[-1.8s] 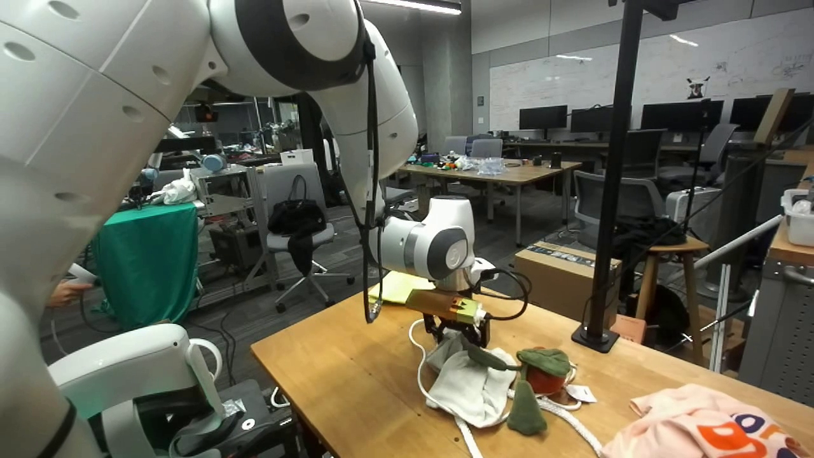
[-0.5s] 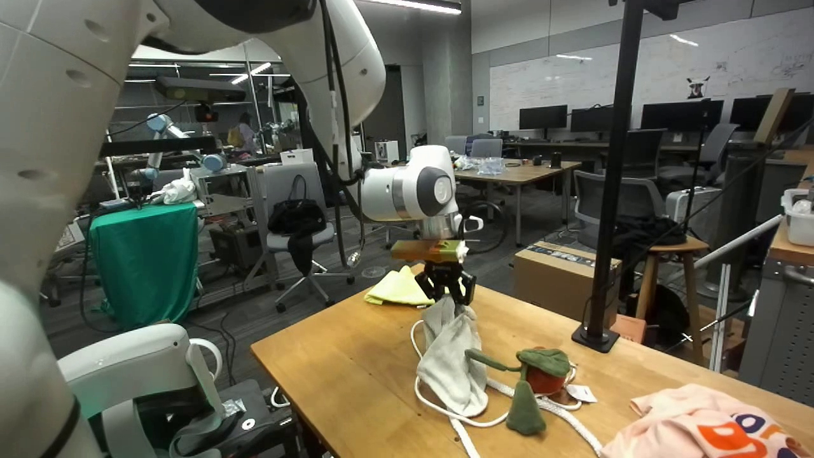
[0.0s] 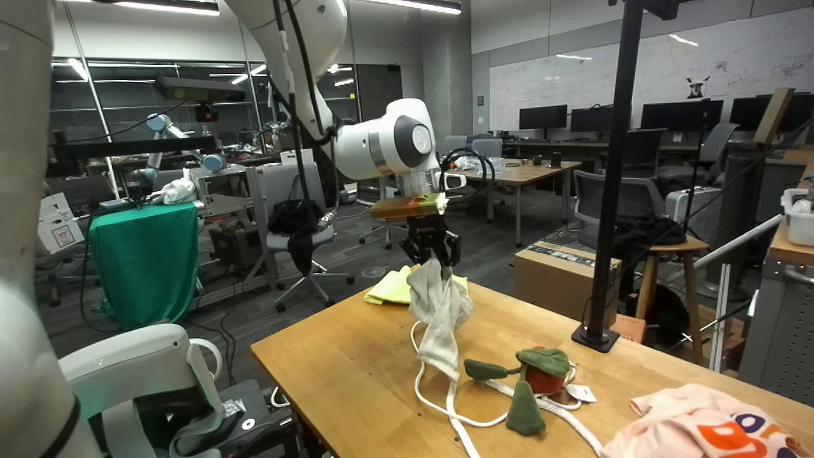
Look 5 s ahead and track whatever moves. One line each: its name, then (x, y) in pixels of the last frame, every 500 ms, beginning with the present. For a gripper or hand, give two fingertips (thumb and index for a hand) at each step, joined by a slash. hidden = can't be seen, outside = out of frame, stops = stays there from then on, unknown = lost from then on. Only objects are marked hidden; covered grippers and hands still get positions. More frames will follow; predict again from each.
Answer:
off-white towel: (440, 313) (385, 322) (330, 331) (306, 336) (304, 338) stops
white VR controller: hidden hidden (42, 192) (46, 195) (53, 200) (60, 205) (58, 206) (51, 214) (49, 224) (57, 246) (63, 279)
human hand: outside outside (38, 190)/(64, 196) (42, 194)/(68, 200) (48, 200)/(75, 206) (55, 207)/(82, 212) (54, 209)/(81, 212) (48, 219)/(73, 220) (48, 228)/(73, 229) (54, 251)/(83, 255) (59, 283)/(83, 288)
gripper: (441, 282)/(435, 282) (384, 281)/(377, 280) (332, 292)/(325, 290) (302, 294)/(297, 292) (310, 292)/(305, 289) (306, 308)/(299, 303) (317, 314)/(294, 298) (365, 310)/(335, 297) (423, 305)/(389, 295) (472, 289)/(435, 282) (517, 303)/(476, 297)

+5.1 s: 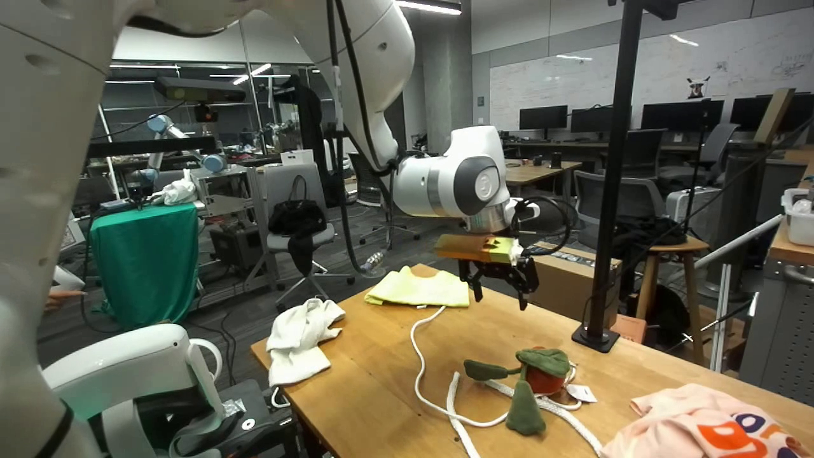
green and red plush plant: (529, 383) (529, 383) (529, 383) (529, 383) (528, 385) (519, 378) (499, 352) (489, 327) (491, 310) (495, 309) (500, 312)
white VR controller: (64, 284) (59, 307) (55, 320) (54, 323) (59, 314) (70, 298) (89, 277) (101, 276) (116, 277) (124, 286) (120, 286)
human hand: (60, 288)/(83, 293) (54, 314)/(80, 318) (50, 326)/(75, 333) (46, 329)/(66, 335) (52, 319)/(70, 326) (65, 301)/(83, 305) (84, 280)/(104, 282) (97, 279)/(119, 285) (113, 280)/(136, 284) (123, 289)/(143, 292) (118, 289)/(140, 291)
gripper: (522, 307)/(481, 300) (548, 338)/(505, 328) (571, 362)/(526, 349) (578, 378)/(532, 364) (566, 379)/(542, 372) (549, 373)/(543, 371) (526, 344)/(520, 342) (514, 319)/(509, 318) (515, 301)/(510, 300) (519, 297)/(515, 295) (527, 307)/(521, 305)

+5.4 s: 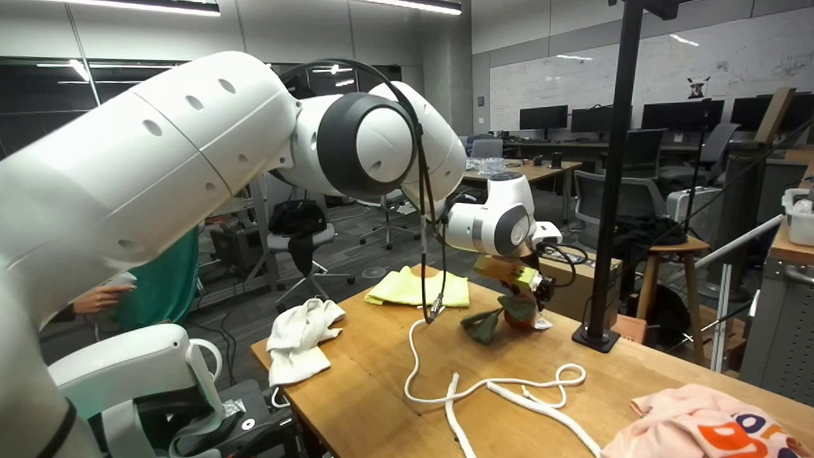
gripper: (541, 309)/(520, 302) (554, 298)/(520, 288) (562, 293)/(526, 284) (574, 320)/(533, 306) (570, 366)/(527, 342) (553, 413)/(510, 374) outside/(497, 407) outside/(485, 428) outside/(474, 446) outside outside

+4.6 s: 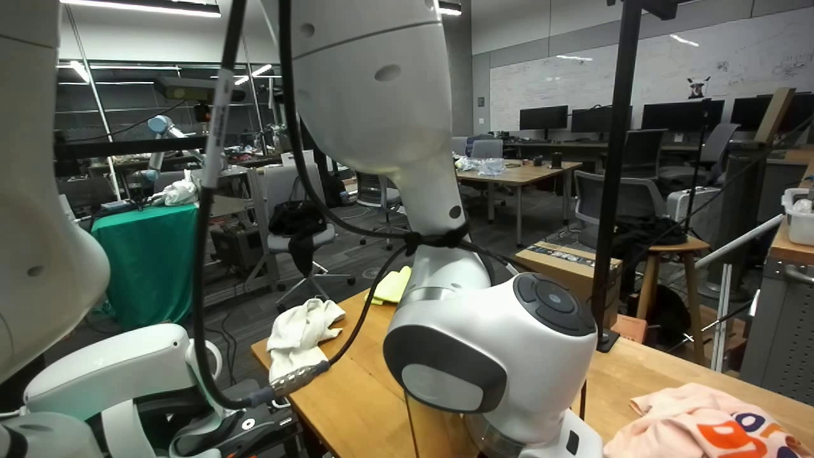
thick white rope: hidden hidden (514, 431) hidden hidden hidden hidden hidden hidden hidden (493, 450)
gripper: outside outside/(466, 457) outside/(480, 450) outside outside outside outside outside outside outside outside/(497, 421)

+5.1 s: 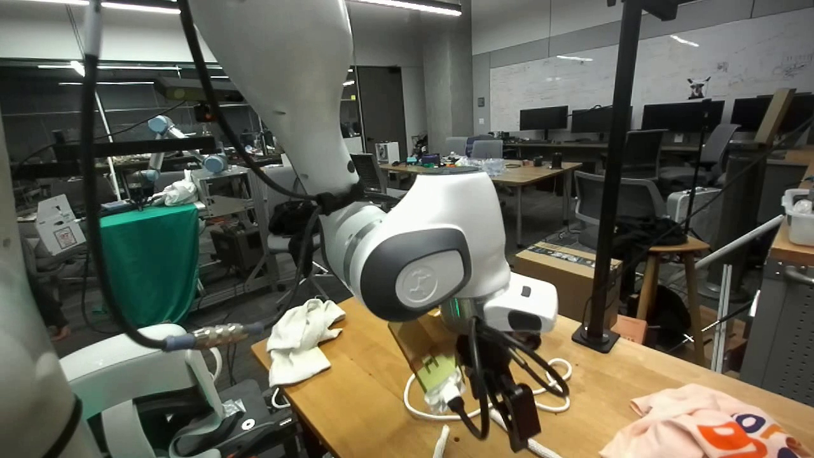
white VR controller: hidden hidden (56, 235) (77, 238) (92, 245) (105, 251) (112, 254) (113, 255) (110, 256) (105, 256) hidden
human hand: outside outside (55, 240)/(80, 242) (75, 243)/(104, 244) (90, 248)/(118, 249) (103, 254)/(129, 255) (110, 257)/(134, 257) (111, 258)/(135, 259) (106, 258)/(129, 260) (100, 258)/(122, 260) outside
gripper: (518, 443)/(481, 397) (452, 369)/(417, 346) (422, 340)/(386, 326) (429, 317)/(393, 310) (439, 314)/(403, 310) (435, 324)/(400, 319) (435, 328)/(401, 324) (435, 329)/(402, 325) (435, 329)/(403, 325) (431, 328)/(416, 326) (426, 330)/(424, 329)

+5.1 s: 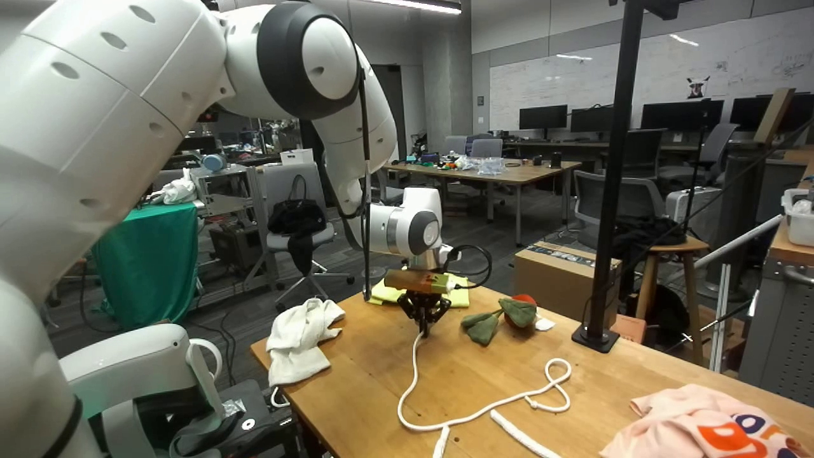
thin white rope: (477, 387) (472, 392) (467, 394) (461, 395) (455, 400) (449, 403) stops
gripper: (426, 334)/(424, 333) (428, 350)/(425, 350) (418, 354)/(416, 353) (398, 368)/(396, 367) (388, 389)/(386, 387) (371, 400)/(370, 398) (352, 398)/(351, 395) (369, 402)/(357, 381) (411, 395)/(384, 363) (450, 380)/(419, 351) (478, 381)/(444, 350)

